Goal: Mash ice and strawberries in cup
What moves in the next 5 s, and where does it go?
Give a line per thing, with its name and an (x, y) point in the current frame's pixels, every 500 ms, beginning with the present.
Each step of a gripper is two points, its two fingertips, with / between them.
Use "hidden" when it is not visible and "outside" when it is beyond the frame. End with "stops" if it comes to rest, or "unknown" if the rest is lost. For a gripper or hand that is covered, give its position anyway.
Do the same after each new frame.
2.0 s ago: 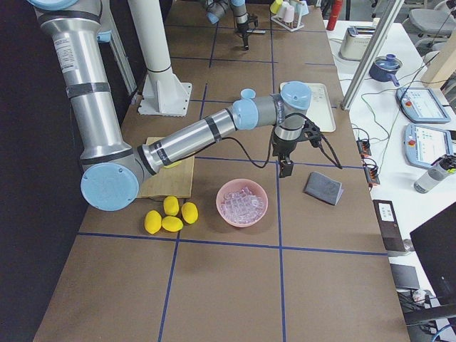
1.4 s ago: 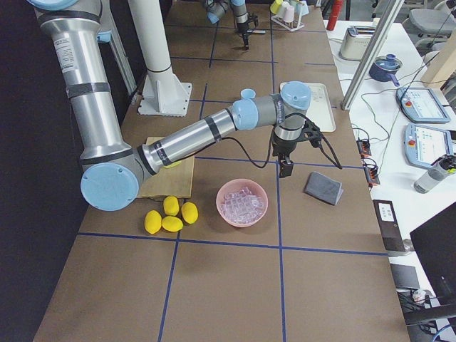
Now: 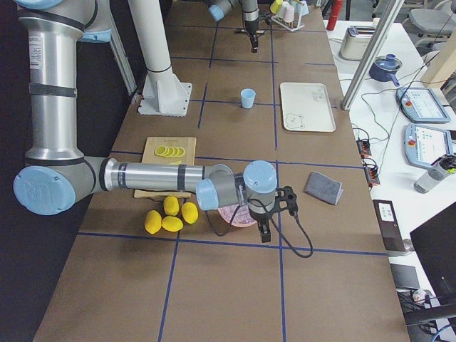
red strawberry: (254, 51) (255, 66) (254, 78) (250, 85) hidden hidden hidden hidden hidden hidden hidden
robot's left gripper: (255, 51)/(256, 53) (255, 66)/(256, 68) (253, 80)/(255, 83) (249, 85)/(251, 88) (249, 87)/(250, 90) (247, 84)/(251, 90) (249, 78)/(253, 85) (253, 60)/(255, 68) (260, 39)/(259, 48) (263, 20)/(261, 29) (261, 16)/(259, 24)

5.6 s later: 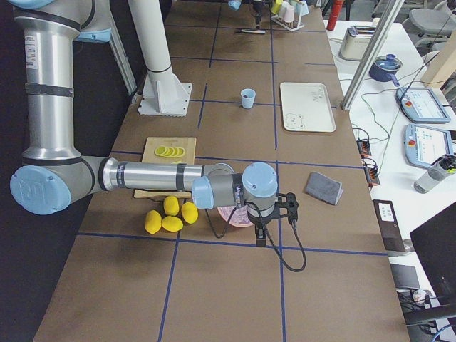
metal muddler with black tip: (252, 31) (252, 31) (252, 31) (252, 31) (252, 31) (252, 31) (254, 29) (260, 26) (268, 24) (272, 25) (269, 29)
robot's left gripper: (260, 22)/(259, 29) (260, 25)/(260, 31) (258, 28)/(258, 34) (257, 29)/(257, 35) (256, 29)/(256, 35) (256, 31)/(256, 36) (258, 32)/(258, 34) (266, 28)/(265, 30) (279, 23)/(277, 25) (282, 25)/(279, 26) (275, 28)/(272, 28)

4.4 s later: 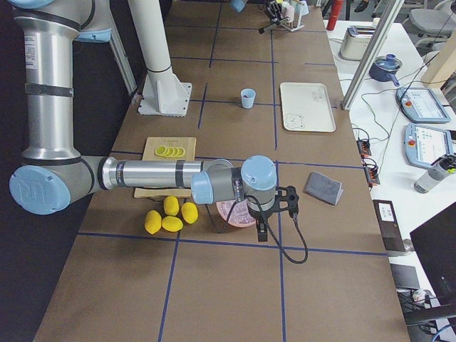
metal muddler with black tip: (273, 25) (271, 27) (262, 41) (259, 51) (258, 58) (257, 65) (256, 69) (255, 73) (254, 76) (253, 78) (253, 80)
robot's left gripper: (282, 25)/(280, 26) (279, 24)/(275, 25) (267, 38)/(263, 38) (264, 50)/(260, 49) (262, 57)/(258, 57) (264, 60)/(259, 60) (264, 63)/(260, 64) (262, 67)/(258, 68) (260, 71)/(256, 72) (261, 73)/(257, 75) (260, 76)/(256, 77)

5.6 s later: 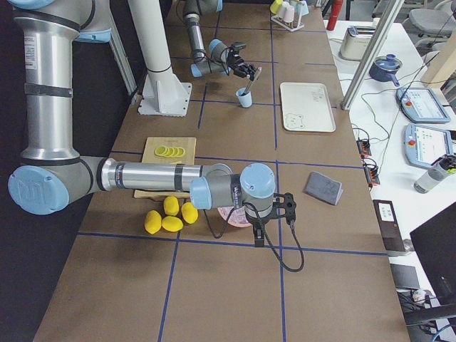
metal muddler with black tip: (252, 82) (257, 71) (263, 60) (268, 50) (269, 40) (269, 31) (265, 24) (258, 23) (251, 23) (250, 24) (249, 26)
robot's left gripper: (258, 79)/(254, 80) (258, 76)/(255, 78) (263, 64)/(259, 65) (275, 45)/(271, 46) (280, 36)/(278, 36) (279, 30)/(278, 30) (274, 25)/(275, 25) (265, 24)/(266, 24) (258, 24)/(258, 26) (254, 29)/(254, 31) (253, 30)/(253, 32)

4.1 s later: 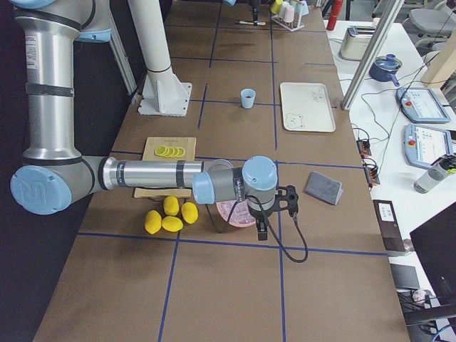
robot's left gripper: (256, 25)/(257, 27) (254, 29)/(254, 32) (254, 29)/(253, 32) (254, 29)/(254, 31) (257, 24)/(256, 30) (257, 23)/(256, 31) (259, 14)/(256, 21) outside/(256, 6) outside/(252, 2) outside outside

